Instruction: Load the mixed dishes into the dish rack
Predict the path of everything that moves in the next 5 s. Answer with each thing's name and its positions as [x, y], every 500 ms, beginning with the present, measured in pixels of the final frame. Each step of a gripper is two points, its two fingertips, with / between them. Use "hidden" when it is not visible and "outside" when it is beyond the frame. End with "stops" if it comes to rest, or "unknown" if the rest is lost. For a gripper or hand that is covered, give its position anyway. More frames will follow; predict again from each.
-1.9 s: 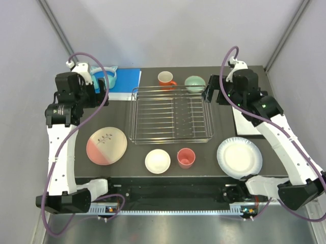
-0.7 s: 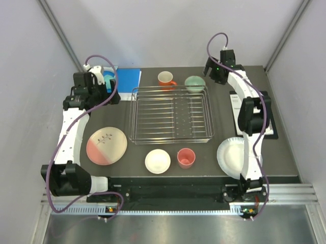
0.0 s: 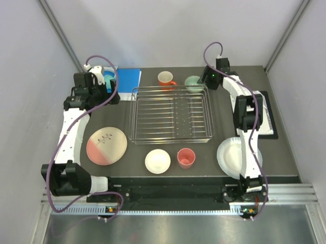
green bowl: [194, 84] [196, 82] [212, 69] hidden hidden hidden hidden hidden [199, 106] stops
robot's left gripper: [101, 99]/[119, 98] [100, 99]/[118, 98] [98, 99]/[116, 98] [93, 100]/[113, 100] [91, 103]/[111, 102] [90, 103]/[110, 103] [90, 105]/[110, 105] [90, 106]/[110, 106] [89, 106]/[110, 106] stops
robot's right gripper: [198, 83]/[206, 87] [201, 87]/[202, 87] [222, 71]/[223, 71] [224, 69]/[225, 68] [207, 88]/[208, 87] [205, 93]/[206, 92] [200, 101]/[205, 97] [193, 99]/[207, 91] [167, 147]/[180, 140] [160, 162]/[169, 155] [159, 161]/[168, 154]

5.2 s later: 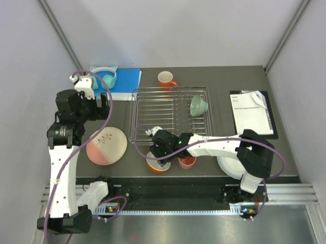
orange bowl with white inside: [158, 162] [158, 161] [151, 165] [151, 165] [151, 165] [150, 166] [148, 165] [156, 148] [185, 116] hidden [202, 126]
robot's right gripper: [159, 162]/[167, 156] [156, 160]/[163, 153] [149, 169]/[156, 161] [152, 167]/[160, 157] [160, 164]/[168, 156] [155, 167]/[162, 161] [156, 168]/[157, 168] [157, 137]/[158, 137] [208, 115]/[209, 115] [217, 117]/[218, 117] [212, 120]/[213, 120]

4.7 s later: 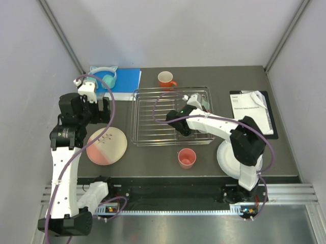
white deep plate: [239, 158] [239, 158] [239, 158] [239, 158] [239, 158] [239, 158] [239, 158] [247, 155] [245, 144] [242, 139] [234, 127]
robot's left gripper: [89, 109]/[109, 111] [89, 108]/[110, 110] [90, 108]/[110, 110] [91, 105]/[111, 107] [91, 102]/[112, 104] [91, 107]/[111, 110] stops
robot's right gripper: [214, 119]/[215, 119] [196, 125]/[208, 121] [200, 116]/[221, 117] [246, 146]/[262, 161] [239, 148]/[255, 162] [228, 131]/[244, 142] [224, 137]/[239, 146] [233, 144]/[237, 146] [230, 132]/[234, 134] [233, 125]/[236, 126] [241, 118]/[241, 118]

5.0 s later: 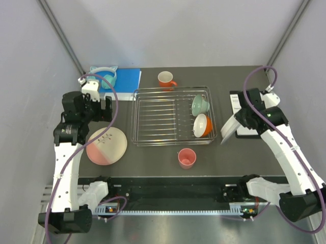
white deep plate: [233, 126] [234, 118] [233, 106] [212, 90] [189, 80] [184, 80] [189, 85] [186, 84] [186, 84] [189, 80] [189, 83]
robot's left gripper: [91, 107]/[111, 109] [91, 106]/[111, 109] [95, 115]/[114, 116] [98, 119]/[116, 119] [97, 120]/[116, 120] [96, 120]/[115, 121] [92, 122]/[112, 123] stops
robot's right gripper: [241, 117]/[241, 118] [244, 114]/[244, 114] [247, 100]/[247, 100] [224, 89]/[224, 89] [201, 78]/[201, 78] [193, 79]/[193, 79] [199, 84]/[199, 85] [194, 82]/[194, 83] [195, 83]/[195, 83] [198, 79]/[198, 79] [198, 81]/[198, 81]

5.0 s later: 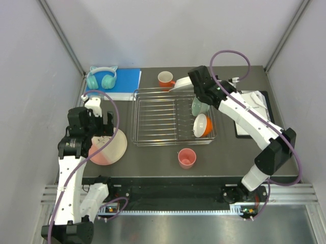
white deep plate: [189, 83] [186, 86] [184, 88] [188, 88] [186, 90] stops
robot's left gripper: [93, 124]/[113, 125] [92, 124]/[112, 125] [92, 124]/[112, 125] [92, 123]/[112, 125] [92, 123]/[112, 125] [92, 123]/[112, 125] [92, 123]/[112, 125] [92, 123]/[112, 125] [90, 123]/[111, 124] [84, 127]/[104, 127] [79, 139]/[95, 137]
robot's right gripper: [198, 82]/[198, 82] [194, 84]/[194, 84] [191, 85]/[191, 85] [196, 85]/[197, 85] [193, 83]/[193, 86] [191, 77]/[193, 87] [190, 70]/[193, 81] [193, 75]/[197, 85] [198, 72]/[206, 84] [185, 102]/[200, 103] [174, 123]/[187, 117]

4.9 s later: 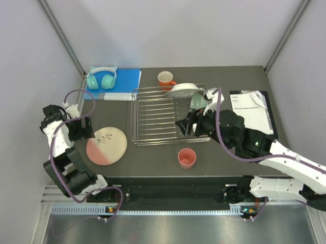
pink and cream plate: [106, 146] [106, 146] [106, 146] [107, 146] [104, 146] [95, 150] [103, 150] [108, 150] [112, 150] stops
wire dish rack: [173, 115] [173, 115] [173, 115] [173, 115] [173, 115] [173, 115] [173, 115] [172, 109] stops
robot's left gripper: [78, 139]/[94, 136] [83, 147]/[97, 146] [83, 144]/[93, 144] [90, 141]/[90, 141] [87, 142]/[87, 142] [75, 148]/[75, 148] [87, 142]/[87, 142] [90, 142]/[90, 142] [99, 135]/[99, 135] [99, 138]/[104, 141] [99, 137]/[109, 143]
robot's right gripper: [176, 121]/[189, 117] [142, 135]/[154, 126] [114, 138]/[124, 127] [112, 134]/[122, 127] [109, 137]/[119, 130] [111, 161]/[120, 149] [138, 167]/[146, 157] [140, 140]/[148, 135] [139, 155]/[147, 148] [133, 158]/[141, 151] [128, 159]/[136, 151]

